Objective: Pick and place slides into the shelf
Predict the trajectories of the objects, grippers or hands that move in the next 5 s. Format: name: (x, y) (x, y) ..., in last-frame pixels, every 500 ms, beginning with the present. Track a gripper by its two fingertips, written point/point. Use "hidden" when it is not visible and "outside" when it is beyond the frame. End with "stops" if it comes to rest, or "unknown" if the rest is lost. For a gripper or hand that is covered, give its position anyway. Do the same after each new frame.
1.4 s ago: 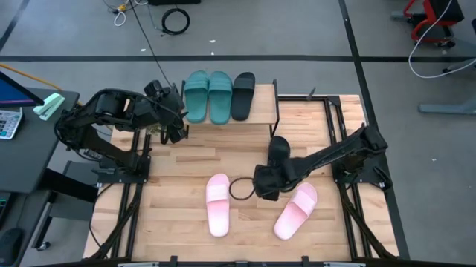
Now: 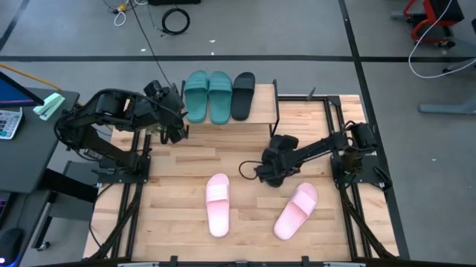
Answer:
black slide: (277, 161) (268, 159) (259, 158) (258, 142) (263, 117) (265, 106) (266, 104) (266, 102) (264, 102) stops
robot's right gripper: (279, 153)/(282, 147) (279, 154)/(279, 153) (260, 157)/(261, 157) (261, 127)/(261, 126) (270, 99)/(270, 98) (268, 89)/(269, 88) (268, 90)/(269, 89) (266, 89)/(267, 89) (259, 91)/(259, 90) (260, 91)/(260, 90) (263, 88)/(263, 88)

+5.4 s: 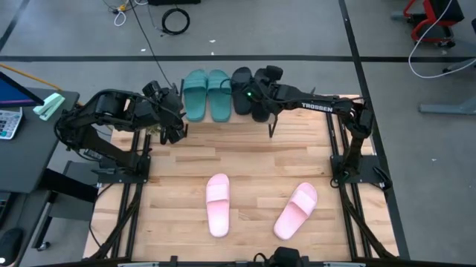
black slide: (261, 96) (263, 92) (261, 89) (260, 90) (259, 93) (258, 95) (257, 96) (257, 97) (257, 105) stops
black slide: (242, 91) (242, 91) (241, 92) (240, 93) (238, 96) (237, 98) (235, 99) (235, 99) (234, 107) stops
teal slide: (195, 96) (196, 96) (195, 96) (194, 97) (192, 99) (190, 101) (189, 103) (189, 104) stops
teal slide: (219, 96) (219, 96) (219, 96) (218, 97) (216, 99) (214, 102) (213, 103) (213, 104) (211, 109) stops
wooden shelf with black frame: (228, 105) (228, 105) (228, 105) (227, 107) (226, 109) (224, 110) (222, 112) (222, 113) (221, 120) stops
robot's right gripper: (264, 82)/(264, 81) (265, 79)/(266, 78) (265, 74)/(265, 73) (259, 83)/(259, 83) (257, 94)/(257, 93) (254, 95)/(255, 95) (252, 98)/(253, 97) (253, 98)/(254, 93) (251, 102)/(253, 97) stops

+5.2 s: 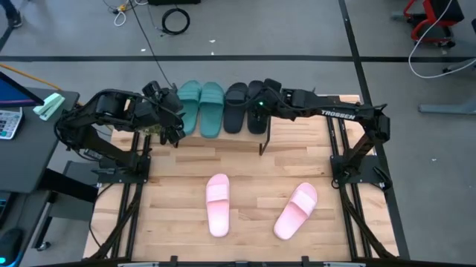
robot's right gripper: (252, 109)/(255, 101) (258, 111)/(259, 111) (256, 117)/(256, 117) (256, 108)/(256, 108) (254, 107)/(254, 107) (253, 110)/(253, 110) (252, 113)/(252, 113) (250, 111)/(250, 111) (254, 104)/(254, 104) (260, 81)/(260, 80) (253, 88)/(253, 88)

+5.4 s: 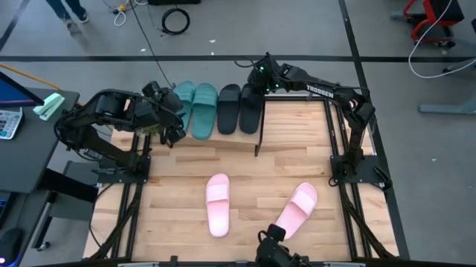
black slide: (251, 108) (252, 111) (250, 115) (248, 119) (248, 119) (246, 119) stops
black slide: (228, 109) (229, 111) (228, 113) (226, 116) (226, 116) (223, 117) stops
robot's right gripper: (250, 95)/(250, 95) (251, 90)/(251, 90) (244, 103)/(244, 103) (246, 108)/(246, 108) (246, 112)/(246, 112) (243, 112)/(243, 112) (244, 111)/(245, 107) (248, 100)/(250, 94) (264, 145)/(265, 139) (257, 177)/(258, 173) (230, 178)/(230, 177)

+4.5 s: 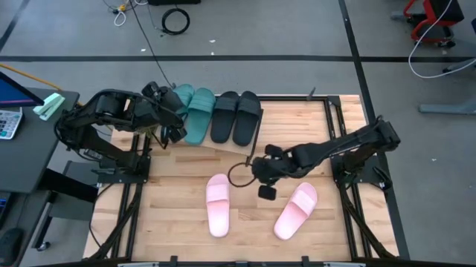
robot's left gripper: (180, 104)/(186, 113) (183, 103)/(189, 112) (183, 103)/(189, 112) (183, 103)/(189, 112) (190, 113)/(195, 123) (215, 139)/(219, 148) (223, 150)/(227, 158) (228, 152)/(231, 160) (230, 162)/(232, 171) (231, 165)/(233, 170) (236, 171)/(236, 171)
robot's right gripper: (257, 177)/(258, 173) (230, 178)/(230, 177) (235, 171)/(235, 171) (242, 174)/(242, 173) (255, 163)/(255, 162) (269, 151)/(269, 151) stops

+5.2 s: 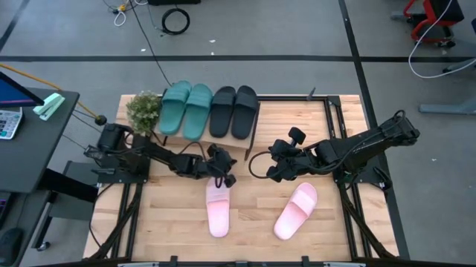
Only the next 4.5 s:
pink slide: (218, 205) (218, 205) (218, 205) (218, 205) (218, 205) (218, 205) (218, 205) (218, 205) (219, 203) (210, 188)
robot's left gripper: (237, 162)/(237, 163) (241, 156)/(241, 156) (250, 153)/(250, 153) (244, 155)/(244, 155) (242, 157)/(242, 157) (236, 172)/(236, 172) (221, 211)/(221, 213) (216, 202)/(216, 212) (219, 194)/(220, 203) (210, 179)/(211, 182)
robot's right gripper: (269, 149)/(269, 148) (269, 148)/(270, 147) (269, 152)/(269, 152) (264, 157)/(264, 157) (257, 165)/(257, 165) (256, 174)/(256, 174) stops

